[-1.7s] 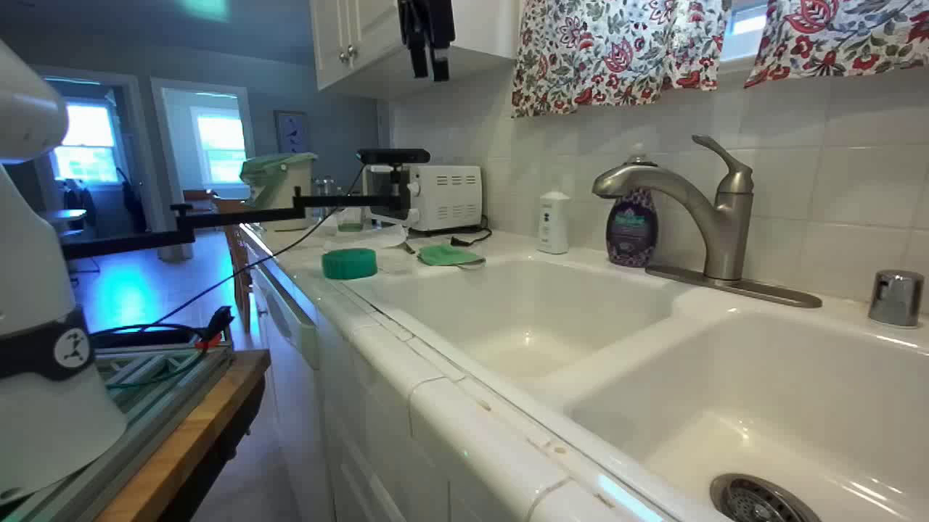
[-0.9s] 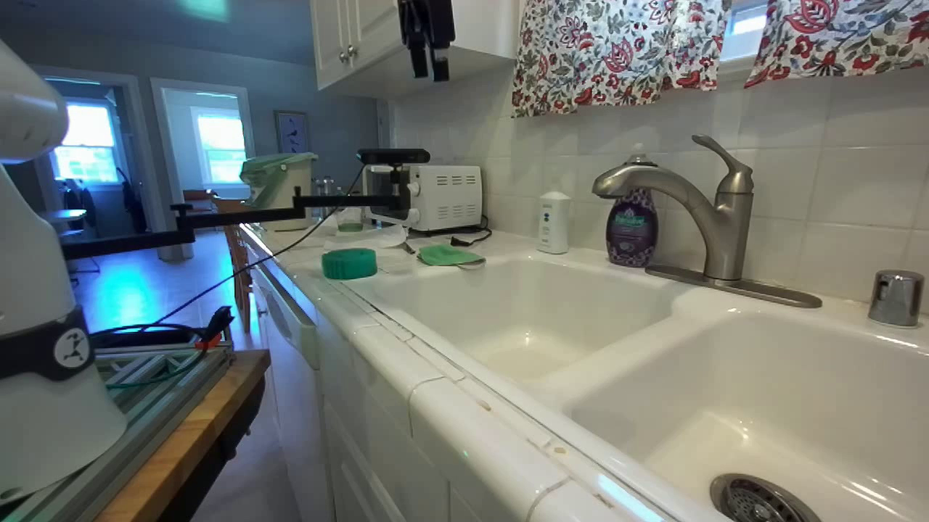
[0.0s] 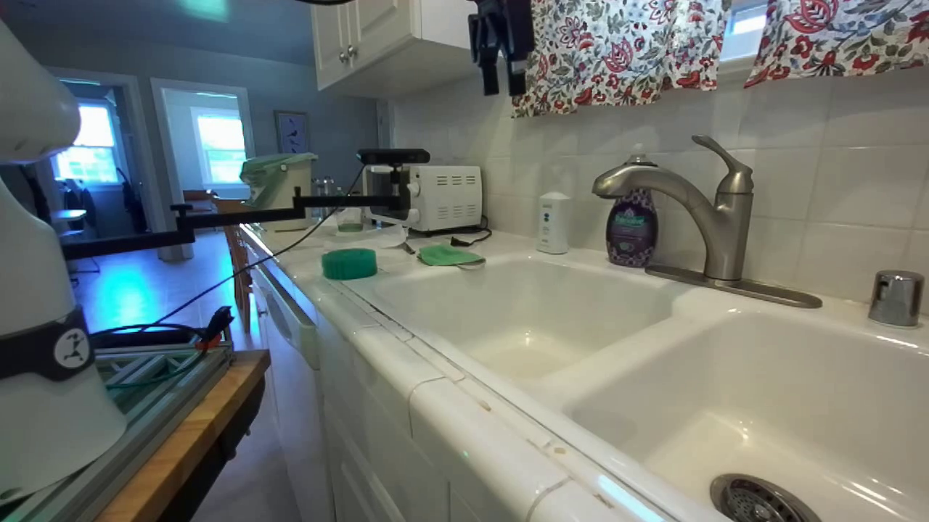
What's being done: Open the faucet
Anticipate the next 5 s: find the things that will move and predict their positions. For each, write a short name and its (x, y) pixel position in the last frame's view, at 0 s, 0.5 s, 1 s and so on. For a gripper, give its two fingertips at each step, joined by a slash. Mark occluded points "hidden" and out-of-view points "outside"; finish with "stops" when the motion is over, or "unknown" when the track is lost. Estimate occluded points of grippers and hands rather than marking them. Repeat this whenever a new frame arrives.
gripper: (518, 95)/(493, 95) (585, 86)/(550, 93) (636, 94)/(593, 105) (658, 99)/(614, 111) (659, 98)/(615, 110) (688, 107)/(640, 120) (712, 110)/(662, 123) (731, 126)/(680, 137) (742, 130)/(691, 141) (746, 132)/(696, 143) (756, 131)/(704, 144)

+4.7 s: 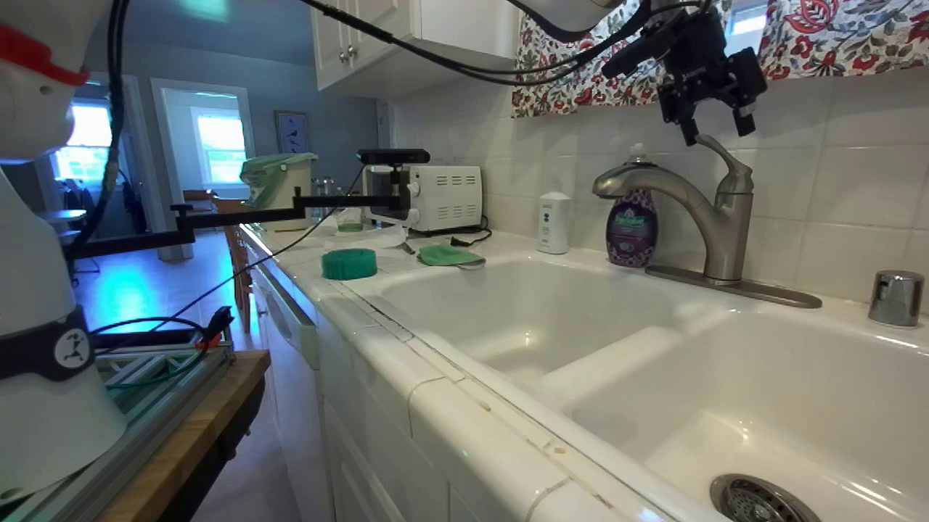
gripper: (747, 132)/(697, 144) (766, 129)/(712, 144) (787, 123)/(728, 142) (802, 119)/(740, 141) (747, 112)/(695, 129) (752, 110)/(692, 135) (765, 105)/(701, 135) (771, 107)/(704, 126) (790, 111)/(714, 126) (781, 113)/(705, 125) (781, 120)/(706, 131)

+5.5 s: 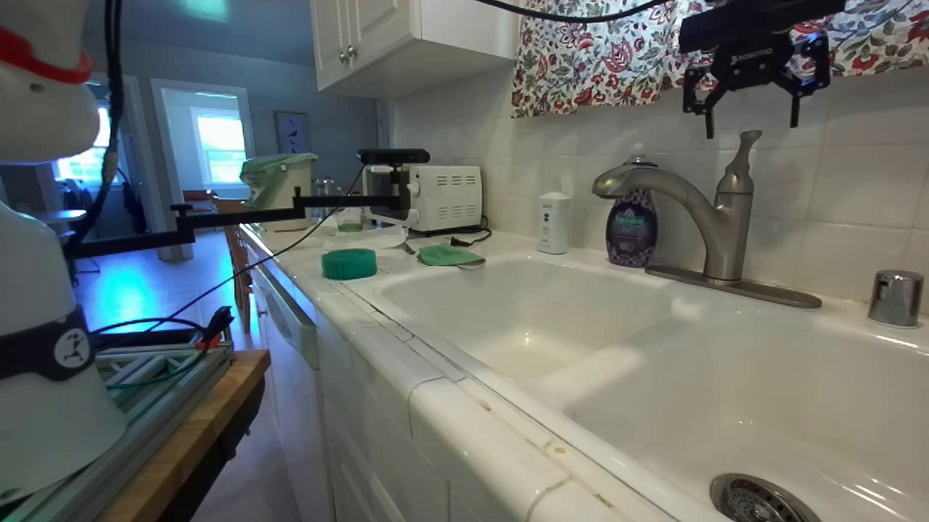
gripper: (792, 126)/(714, 138) (786, 137)/(726, 145) (766, 143)/(741, 147) (764, 140)/(740, 144) (761, 134)/(738, 138) (760, 131)/(738, 136) (787, 89)/(732, 104) (752, 83)/(683, 96) (701, 65)/(636, 80) (680, 65)/(618, 80) (680, 65)/(618, 80)

